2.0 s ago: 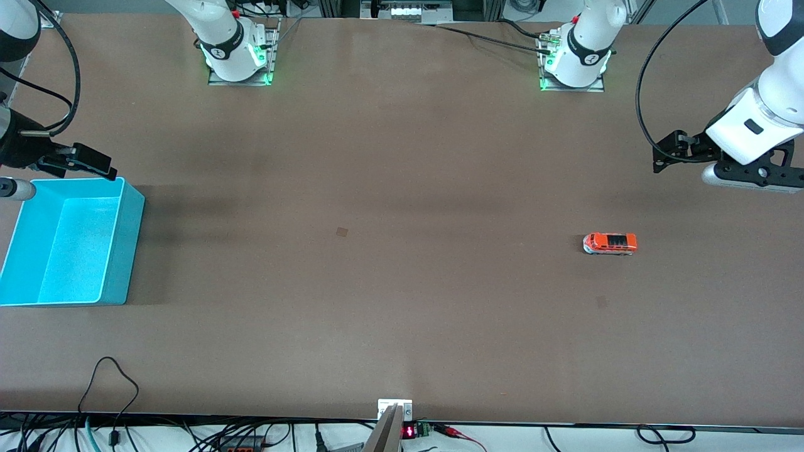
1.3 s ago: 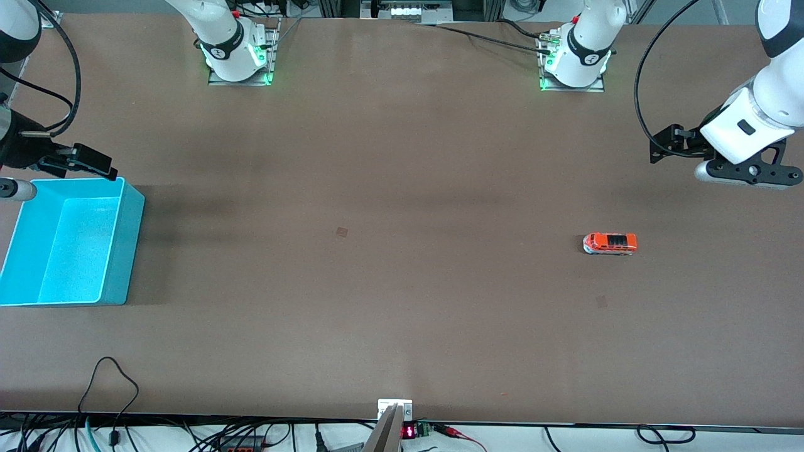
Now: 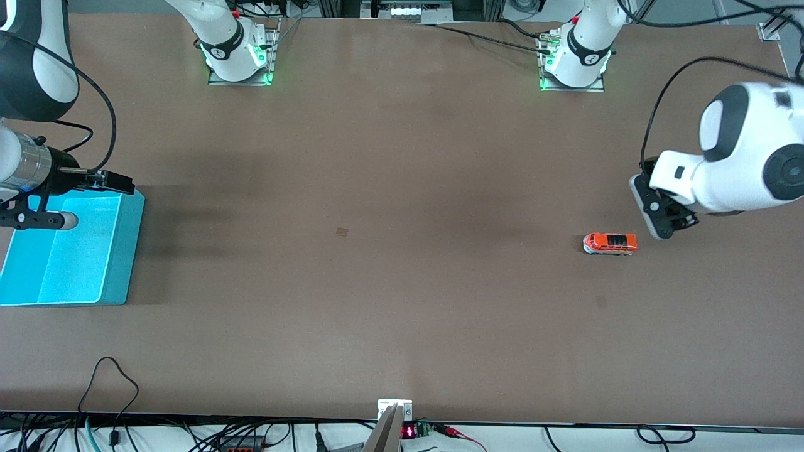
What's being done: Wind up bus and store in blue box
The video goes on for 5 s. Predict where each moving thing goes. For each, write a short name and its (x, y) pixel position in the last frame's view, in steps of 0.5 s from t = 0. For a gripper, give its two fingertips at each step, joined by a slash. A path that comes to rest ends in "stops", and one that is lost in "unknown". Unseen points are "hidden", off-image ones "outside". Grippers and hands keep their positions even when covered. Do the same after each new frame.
orange toy bus: (611, 244) (611, 244) (611, 244) (611, 244) (611, 244) (618, 243) (649, 242) (679, 240) (683, 240) (637, 238) (537, 234)
robot's left gripper: (640, 177)/(657, 213) (634, 214)/(640, 250) (620, 223)/(623, 256) (615, 228)/(617, 254) (611, 236)/(613, 253) (618, 236)/(620, 253) (654, 233)/(658, 250) (683, 232)/(686, 249) (689, 230)/(693, 250) (691, 223)/(695, 255) (691, 209)/(697, 243)

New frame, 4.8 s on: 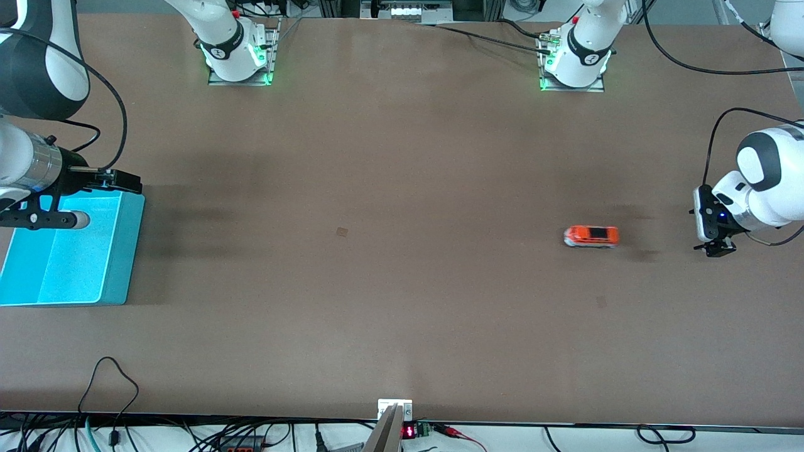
orange toy bus: (592, 236) (459, 231) (295, 226) (161, 221) stops
robot's left gripper: (693, 214)/(698, 247) (692, 197)/(702, 231) (694, 180)/(710, 213) (681, 158)/(709, 186) (658, 149)/(701, 164) (640, 161)/(688, 170) (648, 183)/(697, 185) (652, 170)/(702, 170) (642, 162)/(693, 163) stops
robot's right gripper: (92, 187)/(137, 189) (92, 187)/(137, 189) (92, 187)/(137, 189) (92, 187)/(137, 189) (95, 188)/(140, 189) (135, 205)/(176, 195) (139, 215)/(169, 192) (143, 228)/(157, 195) (154, 232)/(159, 200) (163, 227)/(166, 197) (167, 231)/(170, 202)

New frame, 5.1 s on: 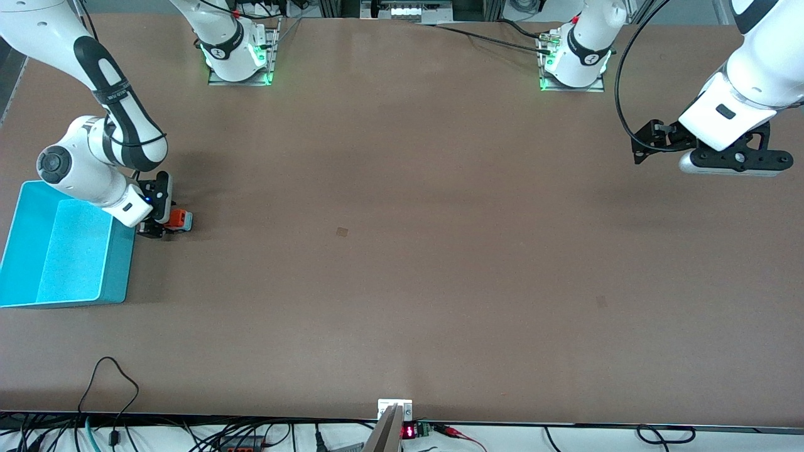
orange toy bus: (166, 221) (155, 228) (105, 250) (76, 249) (79, 240) (82, 230) stops
robot's left gripper: (638, 160)/(689, 162) (639, 159)/(691, 161) (640, 159)/(691, 161) (641, 159)/(693, 161) (643, 160)/(695, 161) (646, 160)/(698, 162) (643, 162)/(696, 164) (638, 170)/(689, 173) (619, 177)/(668, 182) (613, 180)/(662, 185) (612, 179)/(661, 185)
robot's right gripper: (168, 231)/(171, 205) (155, 237)/(160, 220) (99, 263)/(117, 246) (68, 256)/(91, 245) (70, 235)/(90, 233) (80, 229)/(99, 228) (66, 231)/(96, 230) (33, 245)/(72, 243) (12, 207)/(60, 202) (36, 152)/(89, 152) (42, 151)/(93, 152)

